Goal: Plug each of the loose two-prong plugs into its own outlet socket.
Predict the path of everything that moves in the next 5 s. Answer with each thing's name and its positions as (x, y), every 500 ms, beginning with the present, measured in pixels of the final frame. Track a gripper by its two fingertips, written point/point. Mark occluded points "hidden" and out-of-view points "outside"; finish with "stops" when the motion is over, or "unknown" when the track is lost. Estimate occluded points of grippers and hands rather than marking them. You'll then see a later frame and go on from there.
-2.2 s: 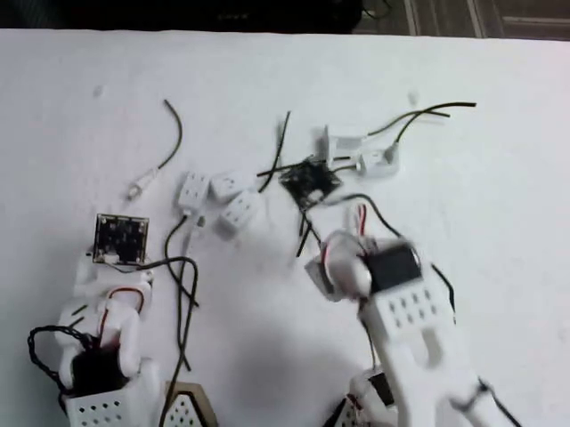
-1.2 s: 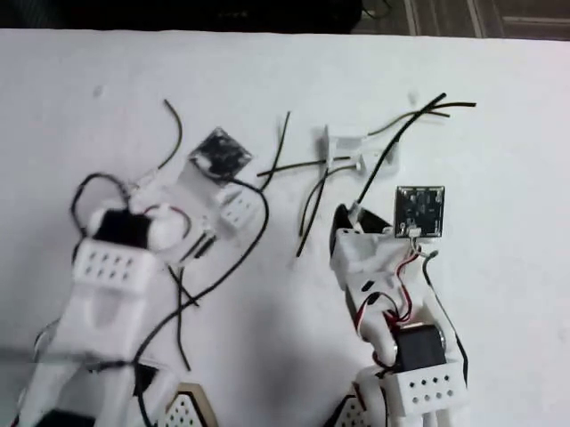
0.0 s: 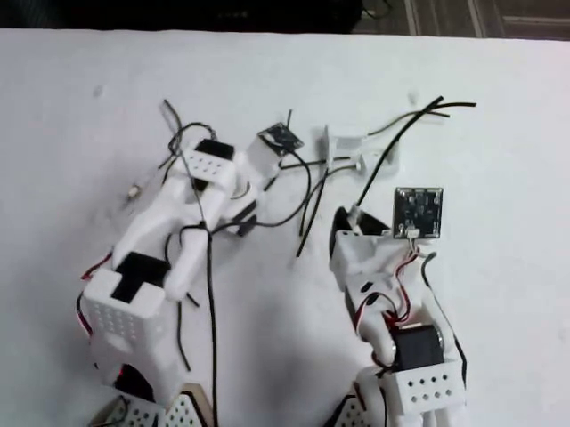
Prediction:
white two-prong plug with black cord: (354, 216) (371, 213) (369, 215) (323, 239) (267, 269) (262, 277) (257, 286) (266, 280) (269, 278) (260, 279) (253, 277)
white outlet socket with black cord: (240, 211) (253, 254) (259, 280) stops
left gripper: (246, 230)/(224, 201) (253, 275)/(239, 247) (253, 289)/(237, 263) (233, 265)/(207, 240) (228, 251)/(207, 236) (237, 263)/(217, 249) (246, 276)/(228, 261) (229, 254)/(208, 241) (167, 228)/(144, 224) (154, 235)/(131, 234) (155, 241)/(132, 240)
right gripper: (342, 209)/(360, 211) (360, 205)/(378, 208) (357, 208)/(375, 210) (311, 233)/(330, 232) (254, 268)/(273, 260) (248, 277)/(268, 268) (243, 286)/(263, 277) (251, 276)/(271, 268) (257, 274)/(275, 267) (246, 277)/(265, 269) (240, 277)/(259, 269)

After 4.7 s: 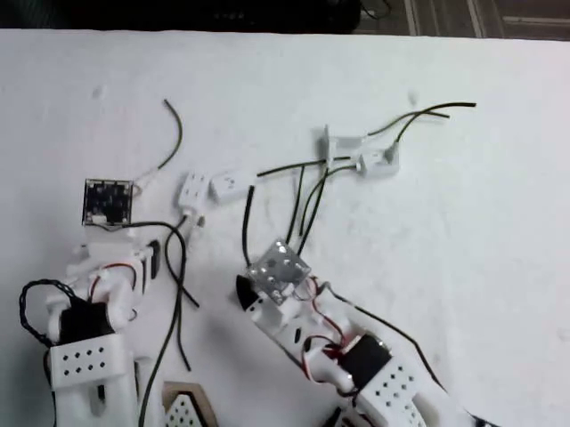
white two-prong plug with black cord: (255, 279) (251, 276) (250, 276) (251, 277) (251, 279) (252, 280) (255, 284) (257, 287) (266, 277) (308, 228) (319, 215)
white outlet socket with black cord: (260, 283) (260, 283) (260, 283) (260, 283) (261, 283) (264, 282) (268, 282) (269, 283) (279, 272) (327, 217) (339, 205)
white flanged socket with plug: (344, 146) (344, 146) (344, 146) (344, 146) (344, 146) (344, 146) (344, 146) (344, 146) (345, 143) (351, 126) (356, 121)
white outlet socket with plug: (379, 161) (379, 161) (379, 161) (379, 161) (379, 161) (379, 161) (379, 161) (379, 161) (381, 161) (392, 158) (401, 154)
right gripper: (240, 278)/(260, 270) (240, 277)/(258, 269) (240, 277)/(257, 269) (240, 279)/(258, 271) (241, 280)/(258, 272) (243, 281)/(259, 273) (248, 286)/(263, 277) (252, 295)/(265, 280) (261, 286)/(273, 271) (303, 233)/(316, 221) (315, 223)/(327, 207)

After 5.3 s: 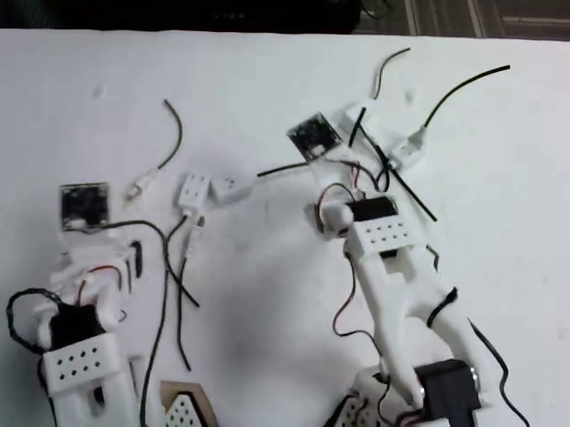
white two-prong plug with black cord: (321, 213) (322, 205) (318, 200) stops
white two-prong plug with black cord: (193, 238) (193, 238) (195, 240) (203, 246) (202, 248) (200, 249) (199, 243) (243, 236) (269, 244) (266, 251) (266, 251)
left gripper: (136, 241)/(113, 242) (103, 237)/(81, 245) stops
right gripper: (317, 224)/(330, 205) (203, 250)/(222, 227) (182, 253)/(207, 234) (196, 252)/(213, 239) (194, 255)/(211, 243) (193, 258)/(209, 246) (194, 251)/(208, 241) (250, 255)/(264, 244) (317, 255)/(337, 246) (295, 265)/(317, 247) (262, 268)/(280, 246)

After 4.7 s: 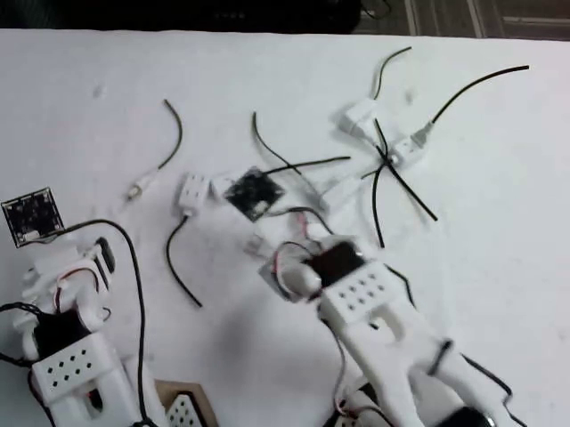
white two-prong plug with black cord: (266, 251) (266, 251) (289, 235) (321, 234) (349, 259) (349, 279) (350, 281) (350, 281) (350, 281) (350, 285) (364, 294)
left gripper: (101, 238)/(78, 246) (101, 238)/(78, 246) (101, 238)/(78, 246) (101, 238)/(78, 246) (101, 238)/(78, 246) (101, 238)/(78, 246) (101, 238)/(78, 246) (107, 237)/(84, 244) (116, 236)/(94, 241) stops
right gripper: (267, 274)/(288, 249) (259, 264)/(275, 245) (280, 241)/(299, 231) (311, 231)/(330, 233) (334, 239)/(357, 253) (326, 239)/(356, 252) (326, 242)/(357, 244) (346, 267)/(358, 249) (363, 297)/(346, 265) (361, 298)/(345, 278) (366, 303)/(360, 284)

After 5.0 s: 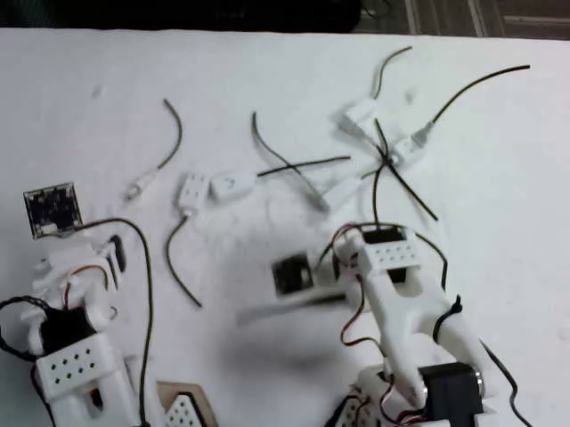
white two-prong plug with black cord: (364, 294) (340, 266) (333, 269) (336, 271) (341, 273) (334, 281) (326, 289) (319, 299) (305, 267) (264, 267) (257, 275)
left gripper: (116, 236)/(94, 241) (116, 236)/(94, 241) (116, 236)/(94, 241) (116, 236)/(94, 241) (116, 236)/(94, 241) (116, 236)/(94, 241) (116, 236)/(94, 241) (116, 236)/(94, 241) (116, 236)/(94, 241) (150, 236)/(127, 237) (202, 242)/(181, 235)
right gripper: (366, 303)/(360, 284) (336, 276)/(343, 259) (330, 277)/(340, 261) (332, 280)/(342, 263) (336, 282)/(346, 265) (331, 290)/(339, 273) (325, 297)/(333, 281) (319, 306)/(326, 291) (299, 274)/(312, 261) (255, 270)/(271, 261) (247, 278)/(265, 268)

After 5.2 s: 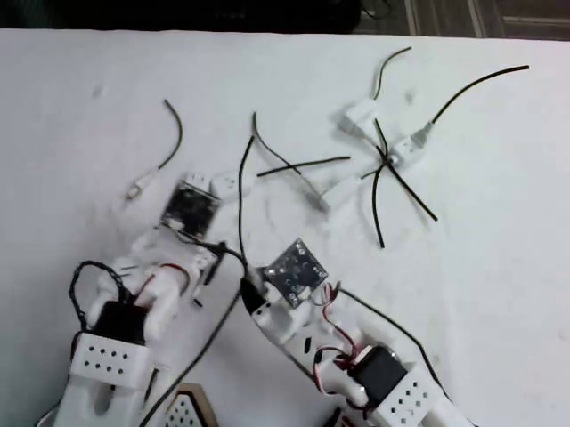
white two-prong plug with black cord: (254, 278) (252, 284) (261, 275) (275, 263) (278, 262) (278, 262) (281, 259) (286, 254) (286, 254) (272, 264) (252, 278)
white outlet socket with black cord: (193, 193) (193, 193) (193, 193) (193, 193) (190, 193) (183, 196) (188, 227) (205, 277) (216, 297) stops
left gripper: (224, 244)/(202, 234) (256, 268)/(238, 253) (220, 242)/(198, 232) (183, 207)/(152, 200) (198, 204)/(164, 192) (195, 205)/(170, 192) (199, 237)/(177, 220) (216, 290)/(195, 267) (211, 302)/(190, 277) (181, 277)/(156, 260) (164, 268)/(135, 255)
right gripper: (244, 281)/(263, 271) (247, 288)/(264, 277) (253, 277)/(271, 267) (264, 262)/(284, 255) (266, 261)/(287, 254) (266, 261)/(287, 254) (269, 257)/(290, 251) (274, 251)/(295, 246) (274, 251)/(295, 246) (260, 263)/(281, 255) (240, 279)/(261, 270)

